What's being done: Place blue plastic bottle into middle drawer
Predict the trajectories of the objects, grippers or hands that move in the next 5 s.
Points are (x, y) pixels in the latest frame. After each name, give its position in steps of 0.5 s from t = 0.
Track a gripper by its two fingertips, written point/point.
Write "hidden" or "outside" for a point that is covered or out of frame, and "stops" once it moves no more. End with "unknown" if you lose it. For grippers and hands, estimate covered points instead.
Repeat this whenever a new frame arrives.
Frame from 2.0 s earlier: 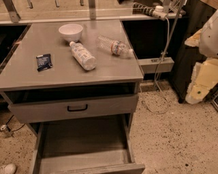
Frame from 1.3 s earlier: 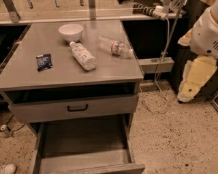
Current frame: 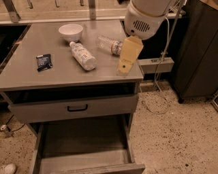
robot gripper with yellow fingers: (121, 74)/(127, 29) (116, 74)/(122, 30) (101, 74)/(110, 33) (92, 72)/(102, 33) (84, 73)/(96, 35) (73, 72)/(89, 38) (64, 69)/(86, 41) (69, 66)/(91, 42) (73, 66)/(95, 45) (77, 65)/(95, 48) (82, 63)/(90, 51)

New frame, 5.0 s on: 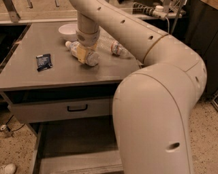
plastic bottle with blue and white label: (83, 53) (83, 54) (89, 57) (95, 61) (96, 65) (98, 70) (99, 77) (102, 86) (101, 101) (98, 116) (96, 126)
robot gripper with yellow fingers: (82, 63)/(90, 51) (83, 63)/(91, 51) (89, 67)/(97, 55) (96, 73)/(103, 60) (97, 78)/(105, 64) (99, 84)/(106, 69) (100, 91)/(108, 75) (102, 102)/(111, 85) (100, 117)/(109, 100) (96, 132)/(106, 115) (94, 143)/(105, 126)

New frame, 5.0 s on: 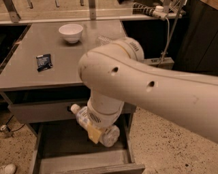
plastic bottle with blue and white label: (96, 126) (96, 139) (91, 146) (87, 147) (86, 147) (85, 147) (84, 145) (84, 145) (84, 145) (85, 147) (87, 148)
robot gripper with yellow fingers: (94, 143)/(105, 126) (94, 156)/(104, 141) (89, 163)/(100, 149) (85, 163)/(96, 151) (83, 162)/(95, 151) (82, 162)/(94, 152) (81, 159)/(93, 151) (80, 159)/(92, 151) (80, 158)/(92, 151) (82, 159)/(93, 152) (83, 159)/(94, 153)

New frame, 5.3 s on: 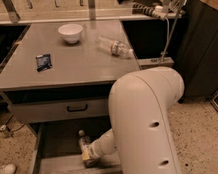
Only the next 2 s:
robot gripper with yellow fingers: (83, 160)/(94, 154) (84, 161)/(95, 155) (82, 162)/(95, 154) (78, 162)/(96, 152) (75, 163)/(96, 150)

